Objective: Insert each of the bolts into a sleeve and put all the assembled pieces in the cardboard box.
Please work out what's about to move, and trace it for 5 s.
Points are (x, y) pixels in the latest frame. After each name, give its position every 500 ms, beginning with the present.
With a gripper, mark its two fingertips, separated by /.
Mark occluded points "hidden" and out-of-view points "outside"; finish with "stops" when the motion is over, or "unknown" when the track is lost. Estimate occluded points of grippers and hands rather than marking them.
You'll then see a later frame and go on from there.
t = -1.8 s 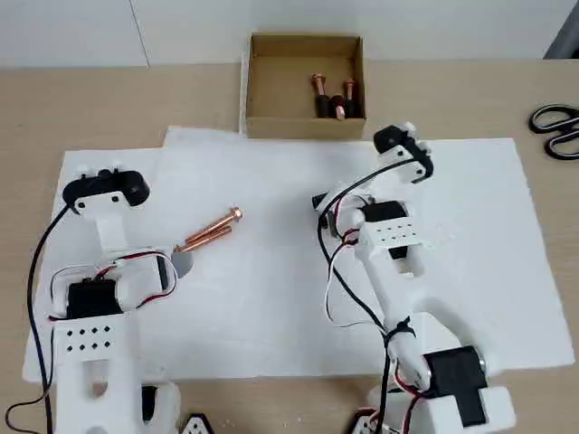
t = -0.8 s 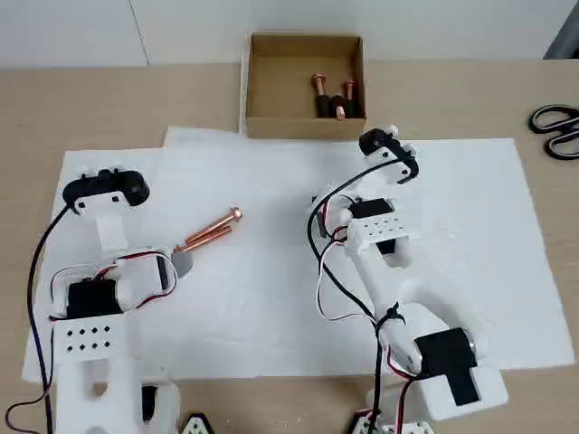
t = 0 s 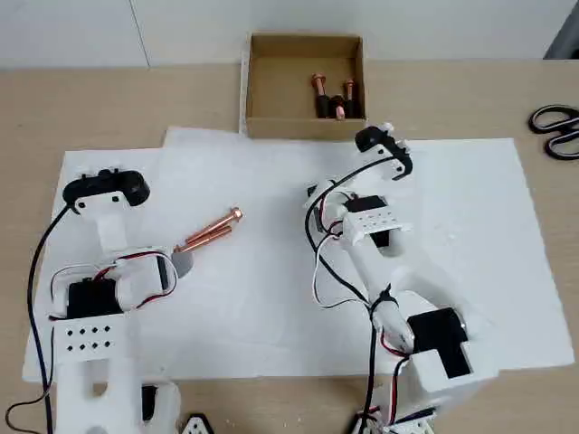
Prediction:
black sleeve: hidden hidden (361, 233) (364, 235) (367, 237) (371, 238) (378, 237) (384, 224) (385, 228) stops
left gripper: (136, 268)/(190, 262) (136, 268)/(190, 262) (136, 268)/(190, 262) (136, 268)/(190, 262) (136, 268)/(190, 262) (136, 268)/(190, 262) (135, 265)/(189, 260) (148, 243)/(199, 246) (198, 213)/(238, 226) stops
right gripper: (320, 217)/(349, 230) (332, 220)/(360, 231) (341, 226)/(373, 230) (350, 232)/(382, 231) (355, 237)/(385, 232) (359, 238)/(386, 234) (365, 236)/(389, 234) (372, 225)/(395, 222) (373, 228)/(396, 225) stops

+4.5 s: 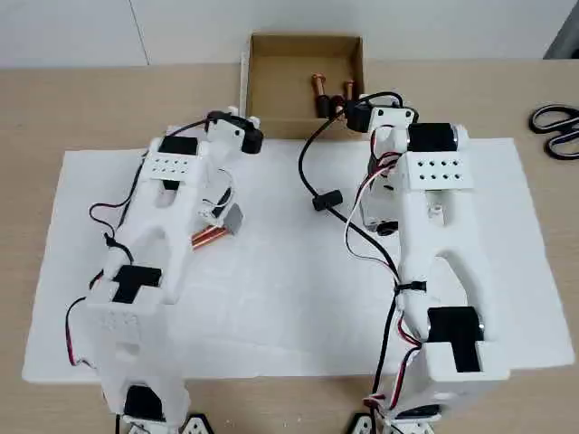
copper bolt: (214, 227) (212, 225) (211, 223) (212, 222) (220, 223) (219, 223) (219, 223) (223, 222) (227, 220) (247, 235) (261, 247)
copper bolt: (201, 241) (200, 240) (199, 238) (200, 239) (210, 250) (216, 257) (221, 262) stops
left gripper: (199, 217)/(236, 229) (202, 215)/(235, 227) (204, 212)/(233, 226) (208, 210)/(233, 223) (219, 206)/(240, 220) (216, 212)/(233, 226) (215, 216)/(228, 229) (219, 212)/(233, 222) (224, 208)/(239, 214) (244, 222)/(259, 227) (259, 232)/(273, 238)

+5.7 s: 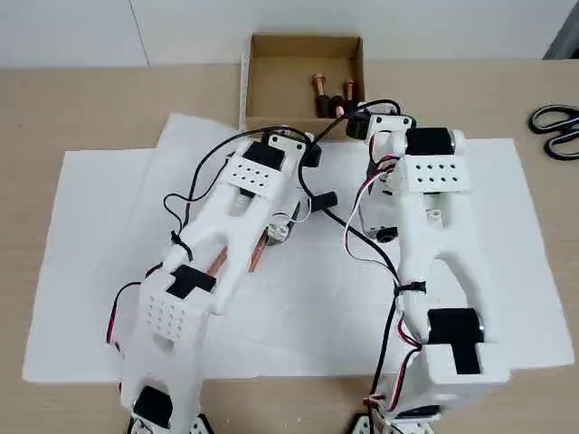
copper bolt: (261, 246) (265, 241) (268, 235) (246, 196) (218, 148) (205, 139) (220, 147) (245, 154) (268, 163) (288, 174) (297, 181)
black sleeve: (387, 234) (387, 234) (387, 234) (395, 212) (404, 184) (394, 204) (357, 231) (331, 231) (320, 232) (311, 240) (309, 242)
left gripper: (260, 231)/(274, 238) (263, 228)/(277, 234) (265, 224)/(279, 230) (241, 191)/(257, 195) (210, 152)/(228, 153) (198, 143)/(216, 144) (213, 150)/(231, 149) (238, 155)/(256, 153) (261, 163)/(279, 161) (281, 173)/(299, 174) (290, 181)/(308, 182)
right gripper: (375, 235)/(398, 231) (375, 235)/(398, 231) (375, 235)/(398, 231) (383, 216)/(406, 212) (392, 192)/(416, 189) (382, 212)/(406, 207) (347, 239)/(369, 231) (322, 238)/(342, 230) (310, 236)/(331, 228) (301, 245)/(321, 234) (299, 248)/(319, 235)

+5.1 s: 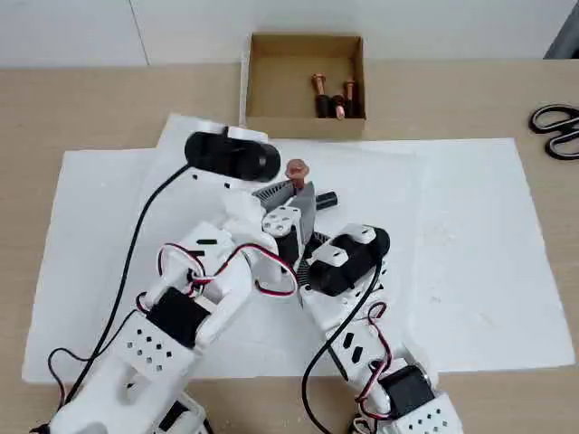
copper bolt: (299, 183) (294, 188) (297, 195) (300, 209) (303, 224) (306, 237) (316, 237) (353, 234) hidden (323, 67) hidden
black sleeve: (309, 242) (308, 242) (308, 243) (308, 244) (308, 245) (308, 246) (308, 247) hidden hidden hidden (321, 56)
left gripper: (291, 183)/(309, 184) (287, 187)/(305, 189) (290, 193)/(308, 195) (291, 203)/(314, 207) (292, 213)/(320, 220) (289, 221)/(326, 230) (230, 208)/(267, 210) (149, 221)/(187, 217) (140, 241)/(177, 237) stops
right gripper: (299, 248)/(319, 235) (299, 248)/(318, 236) (299, 248)/(318, 236) (298, 248)/(318, 237) (297, 248)/(318, 237) (297, 248)/(318, 238) (305, 247)/(328, 238) (344, 233)/(366, 224) (350, 159)/(372, 151) (317, 75)/(337, 69) (304, 74)/(323, 68)

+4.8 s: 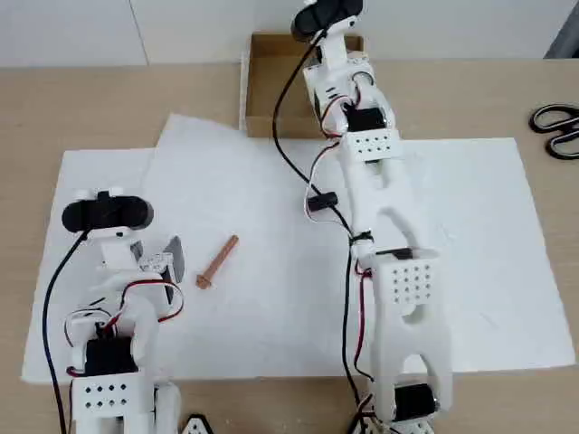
black sleeve: (321, 56) hidden hidden hidden (307, 102) stops
black sleeve: (322, 201) (322, 201) (322, 201) (322, 201) (322, 201) (322, 201) (322, 201) (322, 201) (323, 200) (329, 199) (334, 198)
right gripper: (313, 63)/(332, 58) (291, 89)/(310, 84) (298, 90)/(321, 85) (304, 90)/(333, 86) (305, 110)/(337, 107) (299, 153)/(330, 150) (298, 164)/(327, 168) (301, 174)/(326, 184) (306, 190)/(331, 202) (314, 191)/(337, 202) (321, 192)/(343, 201)

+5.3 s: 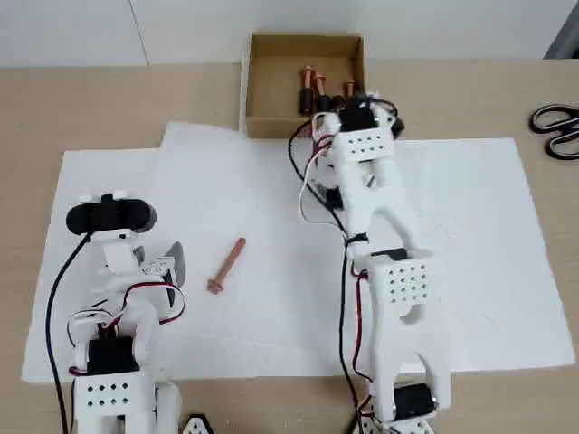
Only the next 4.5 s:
black sleeve: (337, 197) (359, 198) (369, 217) (366, 223) (365, 223) (364, 224) (362, 224) (381, 215) (400, 205) (415, 197)
left gripper: (142, 246)/(178, 242) (142, 246)/(178, 242) (142, 246)/(178, 242) (142, 246)/(178, 242) (142, 246)/(178, 242) (142, 246)/(178, 243) (143, 247)/(179, 243) (161, 249)/(195, 251) (179, 251)/(211, 258) (194, 253)/(224, 264)
right gripper: (326, 193)/(346, 201) (347, 199)/(369, 197) (357, 219)/(379, 215) (354, 225)/(376, 221) (353, 225)/(375, 221) (352, 225)/(374, 221) (350, 226)/(372, 222) (369, 214)/(391, 212) (388, 203)/(411, 203) (404, 193)/(426, 195)

